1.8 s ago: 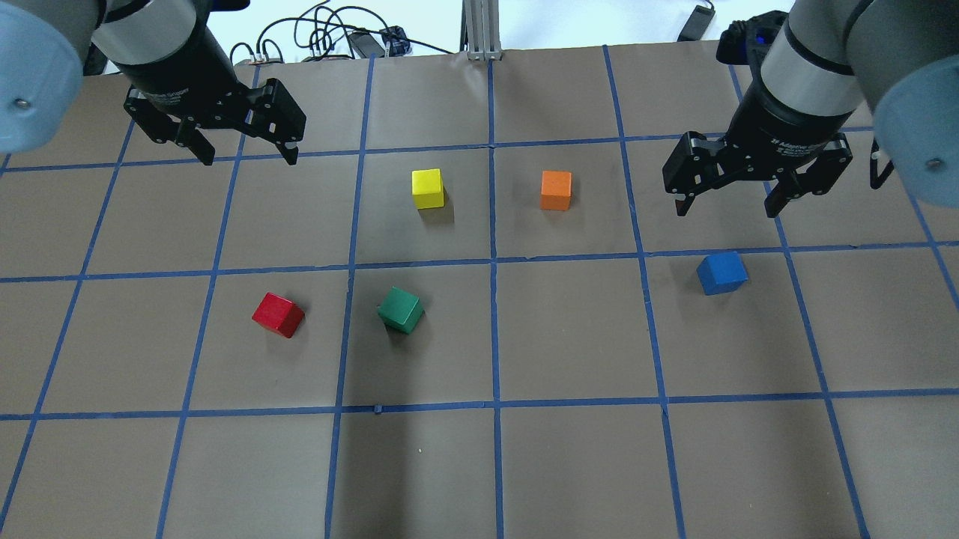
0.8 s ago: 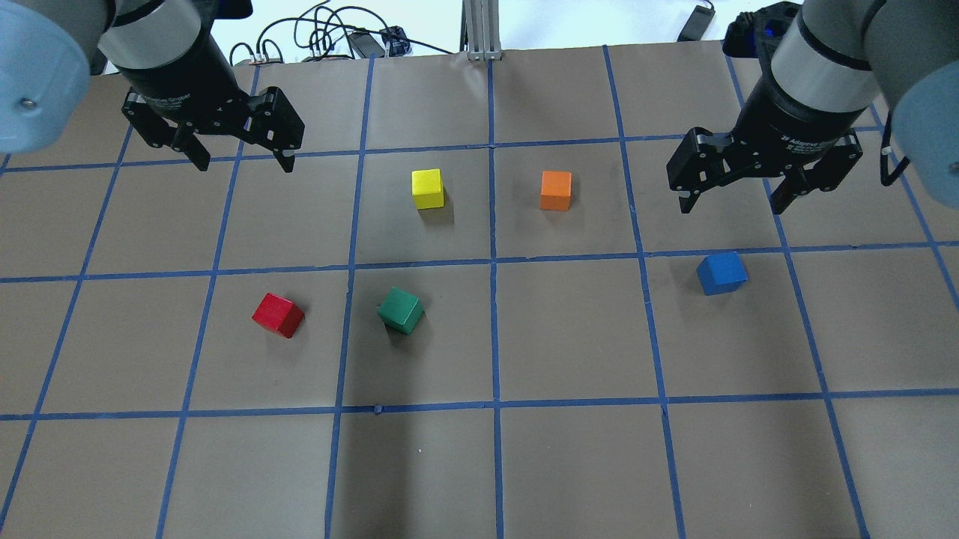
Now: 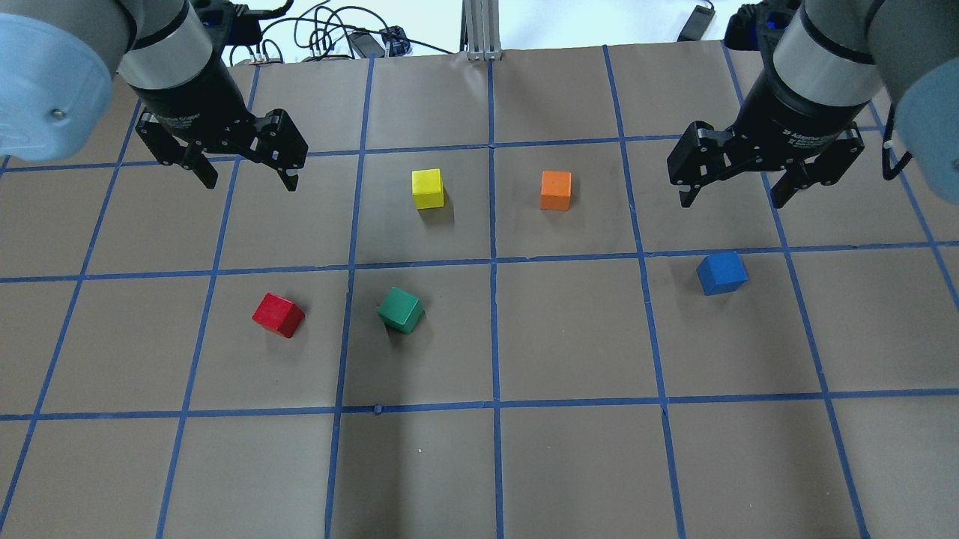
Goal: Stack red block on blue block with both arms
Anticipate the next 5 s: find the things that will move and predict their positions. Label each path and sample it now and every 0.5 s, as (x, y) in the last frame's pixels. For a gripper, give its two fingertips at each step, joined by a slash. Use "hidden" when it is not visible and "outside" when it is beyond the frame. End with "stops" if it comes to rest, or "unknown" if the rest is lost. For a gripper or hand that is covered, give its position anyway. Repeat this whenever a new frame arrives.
red block: (277, 314) (277, 314) (277, 309) (277, 304) (281, 295) (337, 264) (437, 233) (483, 247) (493, 249) (503, 251) (511, 253)
robot's left gripper: (217, 184)/(291, 186) (227, 249)/(287, 251) (245, 302)/(298, 307) (263, 320)/(300, 325) (271, 295)/(301, 298) (336, 255)/(369, 254) (427, 239)/(460, 232) (472, 255)/(503, 249) (470, 258)/(521, 247) (427, 207)/(484, 197) (296, 181)/(364, 184)
robot's right gripper: (686, 200)/(770, 201) (687, 202)/(771, 203) (694, 198)/(781, 200) (696, 198)/(783, 200) (697, 202)/(784, 204) (698, 206)/(785, 207) (704, 207)/(792, 207) (705, 209)/(792, 205) (704, 214)/(790, 210) (701, 216)/(786, 212) (657, 193)/(736, 200)

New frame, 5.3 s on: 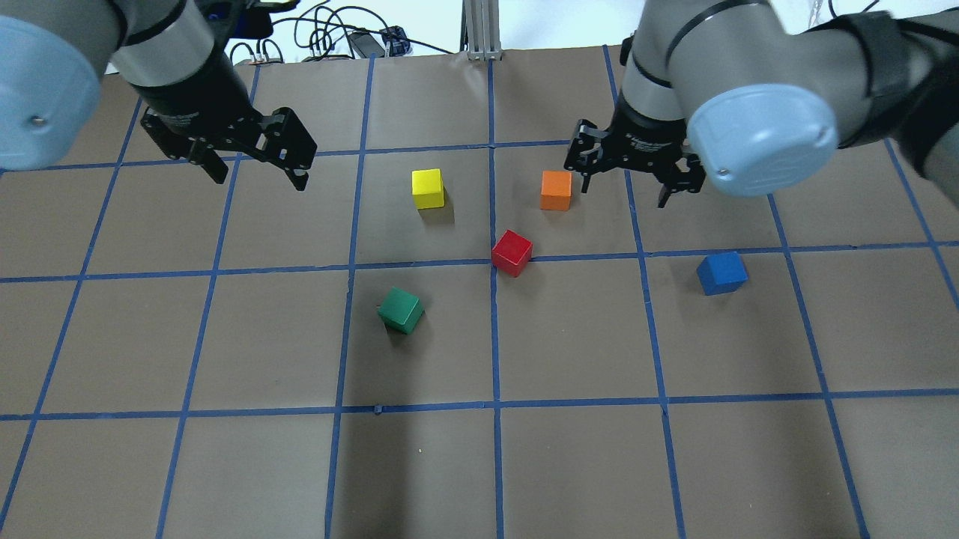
red block: (511, 253) (511, 253) (511, 253) (511, 253) (511, 253) (510, 251) (510, 249) (521, 232) (581, 206) (640, 209) (725, 240)
robot's left gripper: (227, 176)/(301, 182) (204, 166)/(281, 172) stops
robot's right gripper: (589, 187)/(658, 201) (529, 203)/(588, 223) (505, 227)/(559, 246) (493, 237)/(544, 254) (489, 243)/(539, 260) (489, 247)/(538, 263) (495, 247)/(528, 258) (500, 227)/(530, 237) (553, 200)/(587, 207) (647, 219)/(683, 220) (716, 242)/(751, 237)

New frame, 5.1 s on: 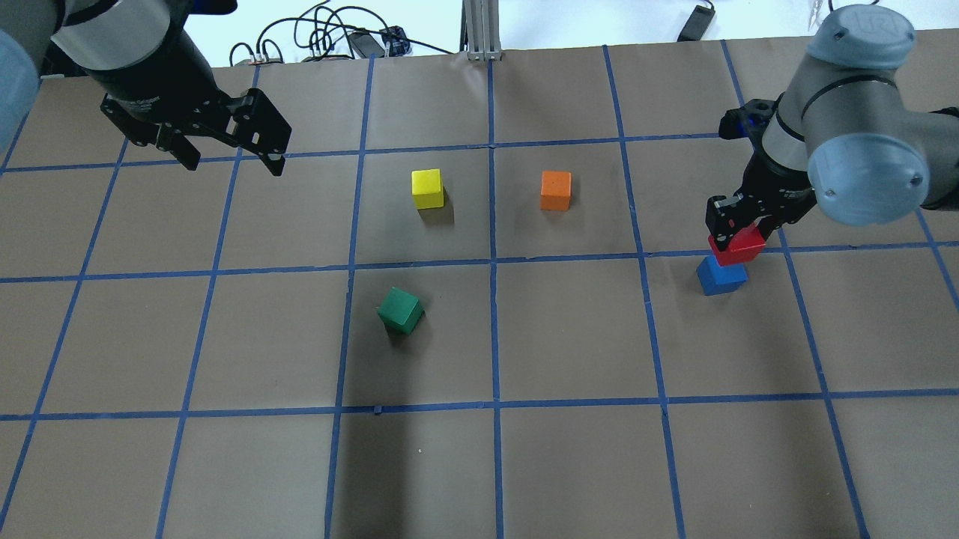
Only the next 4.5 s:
robot's right gripper: (720, 243)/(755, 238) (727, 255)/(761, 247) (723, 259)/(756, 252) (723, 260)/(756, 253) (718, 260)/(762, 251) (729, 247)/(792, 238) (740, 231)/(816, 224) (677, 219)/(758, 217) (671, 221)/(756, 221) (677, 222)/(764, 222)

